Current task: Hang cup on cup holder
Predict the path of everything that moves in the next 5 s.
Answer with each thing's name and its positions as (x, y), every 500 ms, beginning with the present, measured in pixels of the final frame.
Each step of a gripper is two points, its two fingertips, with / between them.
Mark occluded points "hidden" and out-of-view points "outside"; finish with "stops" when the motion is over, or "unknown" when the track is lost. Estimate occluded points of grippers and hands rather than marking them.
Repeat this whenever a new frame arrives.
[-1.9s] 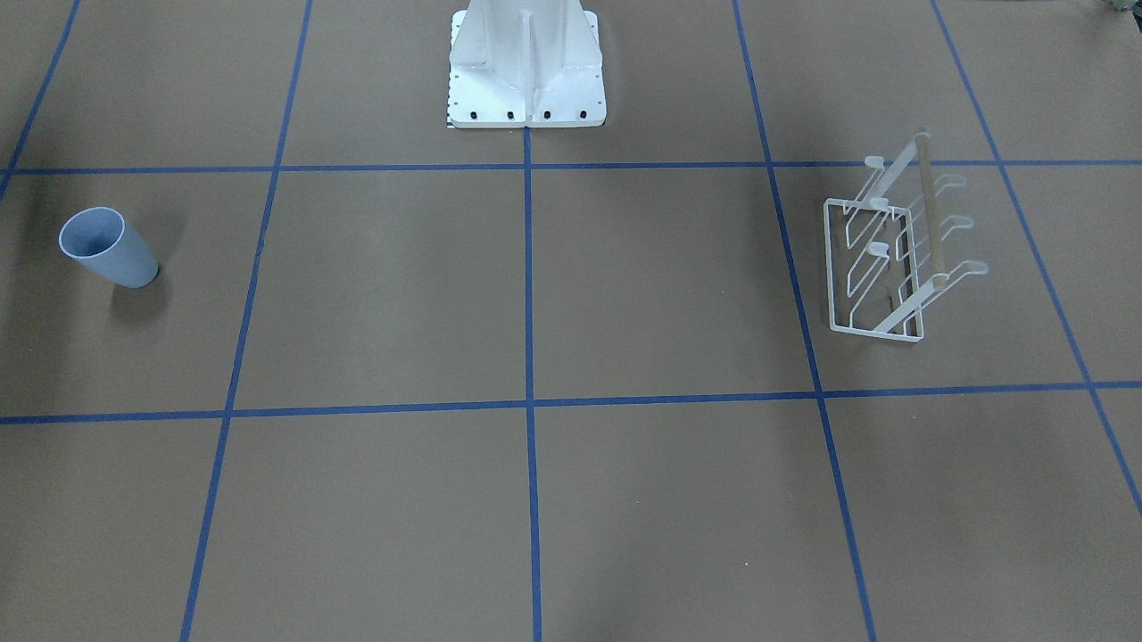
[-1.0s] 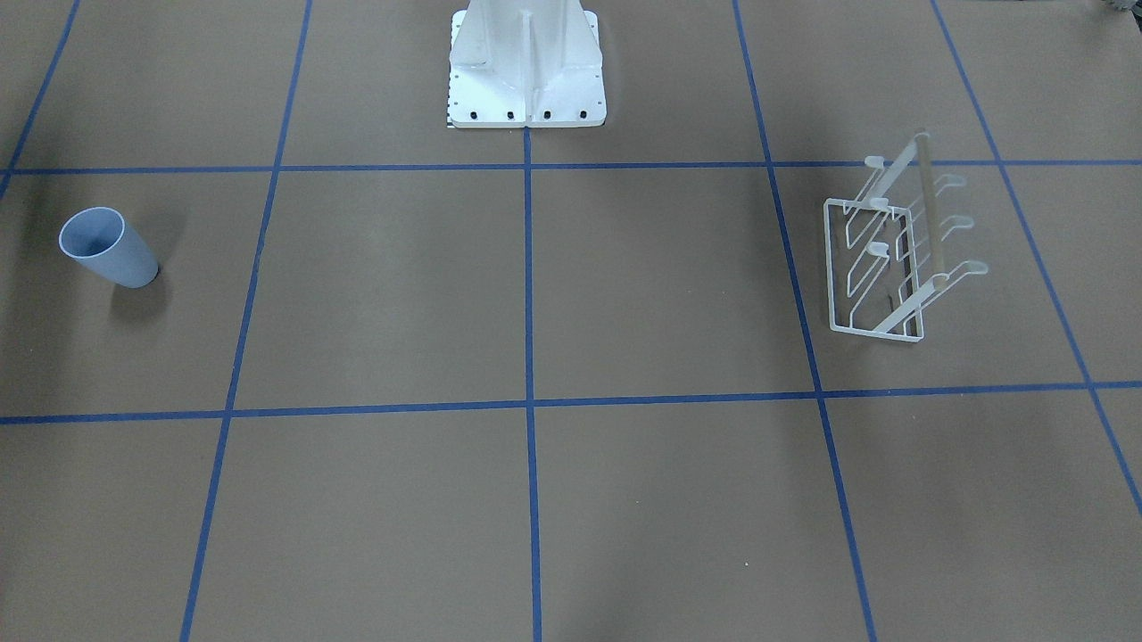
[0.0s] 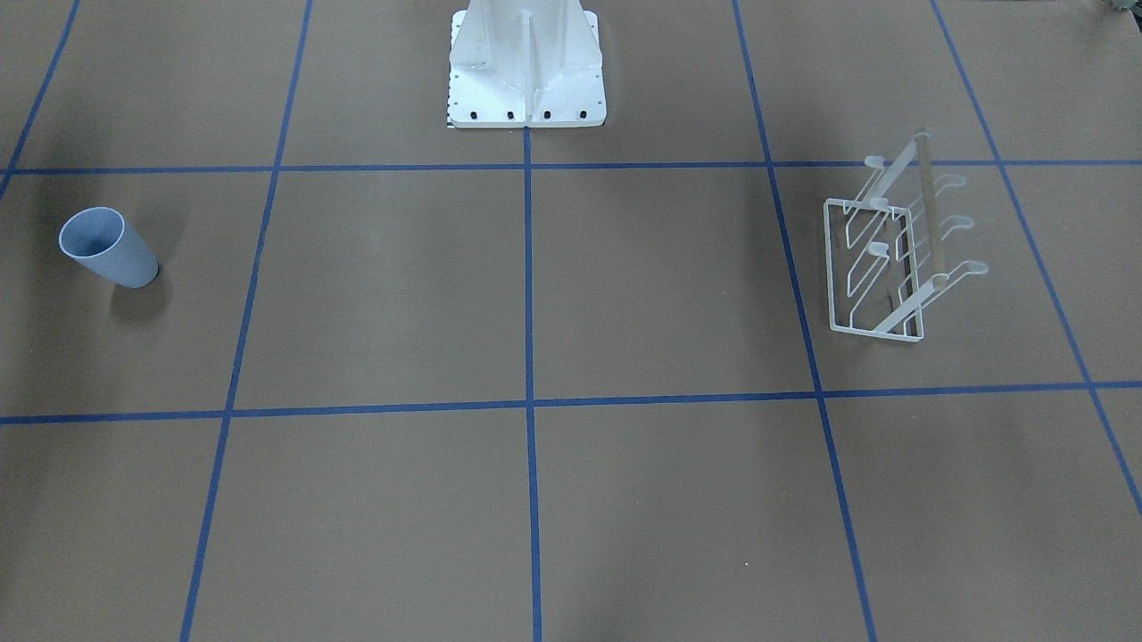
light blue cup: (109, 248) (109, 248) (109, 248) (109, 248) (112, 248) (118, 249) (136, 253) (168, 254) (219, 232) (287, 190) (360, 134)
robot's left gripper: outside outside outside outside outside outside outside outside outside/(1136, 237) (991, 242)/(948, 205) (825, 204)/(799, 152)
robot's right gripper: outside (16, 255)/outside (60, 244)/outside (89, 240)/(31, 276) (100, 242)/(45, 276) (89, 260)/(80, 266) (95, 256)/(92, 258) (126, 269)/(123, 271) (167, 252)/(164, 255) (246, 206)/(244, 208) (336, 144)/(335, 147)

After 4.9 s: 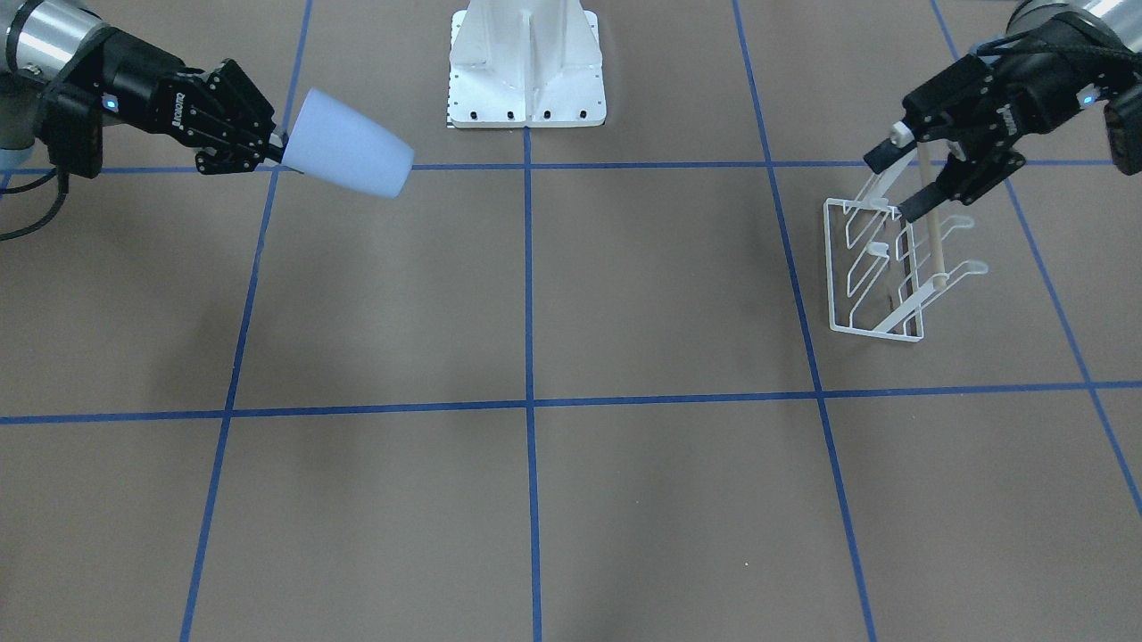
light blue cup: (348, 146) (404, 92) (444, 47) (457, 21) (467, 15) (478, 9) (486, 5) (487, 5) (489, 5) stops
robot's left gripper: (867, 213)/(837, 164) (673, 150)/(658, 88) (598, 100)/(591, 34) (571, 78)/(561, 13) (544, 53)/outside (533, 43)/outside (528, 39)/outside (525, 34)/outside (519, 24)/outside (519, 20)/outside (529, 29)/outside
robot's right gripper: (320, 157)/(319, 160) (383, 106)/(383, 110) (423, 63)/(423, 67) (429, 44)/(430, 48) (437, 39)/(437, 43) (455, 31)/(455, 35) (460, 28)/(461, 32) (462, 29)/(462, 33) (465, 25)/(466, 30) outside/(469, 47) (421, 12)/(430, 95)

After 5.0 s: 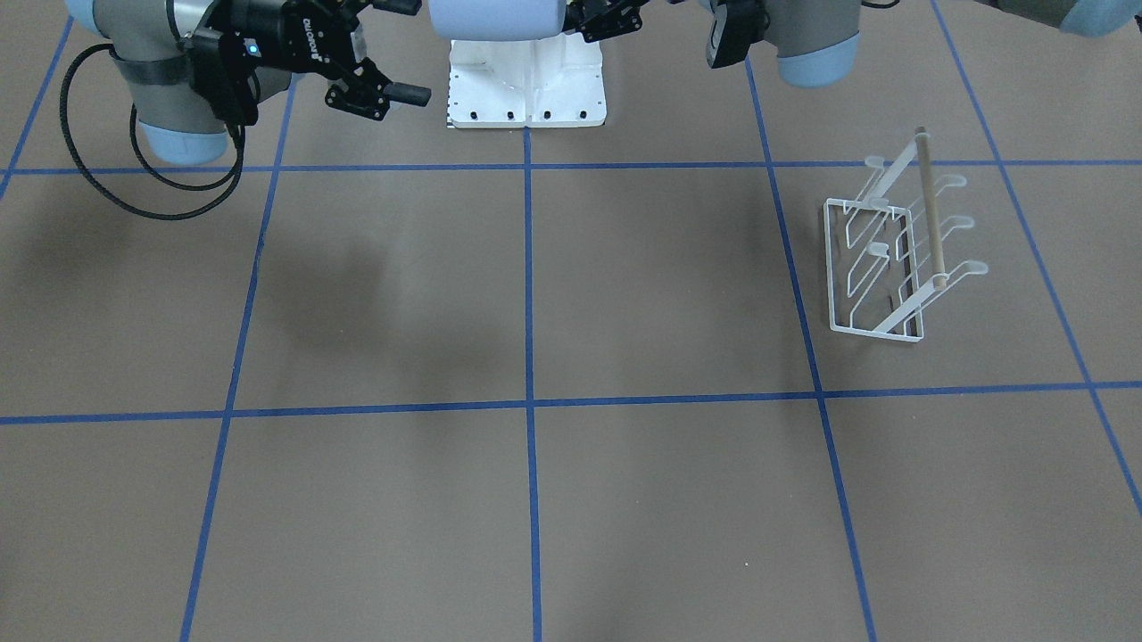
light blue cup: (498, 5) (536, 64) (605, 125) (728, 187) (816, 220) (861, 222) (873, 227) (885, 232) (896, 239) (899, 252) (896, 255)
robot's left gripper: (530, 31)/outside (578, 98)/(557, 53) (651, 169)/(619, 124) (769, 223)/(715, 194) (884, 212)/(817, 200) (935, 213)/(868, 212) (943, 214)/(880, 217) (938, 218)/(877, 221) (939, 232)/(880, 237) (940, 249)/(882, 254) (935, 250)/(879, 256)
robot's right gripper: (418, 17)/(427, 100) (311, 205)/(298, 266) (147, 363)/(88, 406) (8, 434)/outside outside outside outside outside outside stops

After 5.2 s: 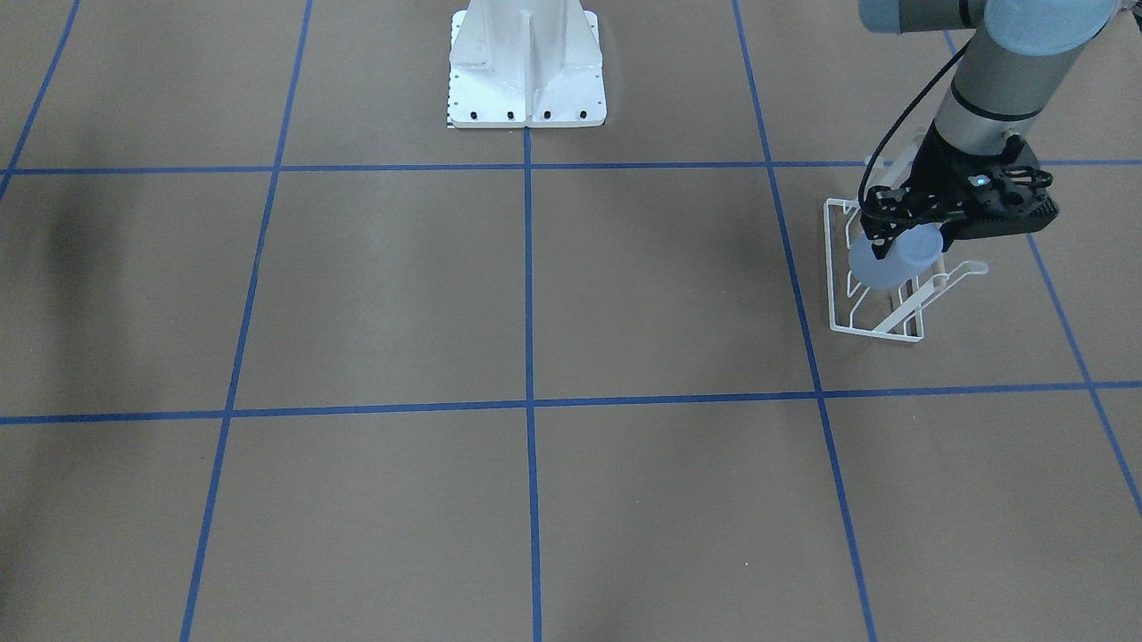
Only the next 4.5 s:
light blue cup: (894, 255) (887, 262) (875, 269) (864, 270) stops
robot's left gripper: (934, 251)/(878, 256) (934, 254)/(878, 261) (944, 250)/(870, 259) (955, 243)/(878, 247) (1112, 243)/(1022, 238) outside outside outside outside outside

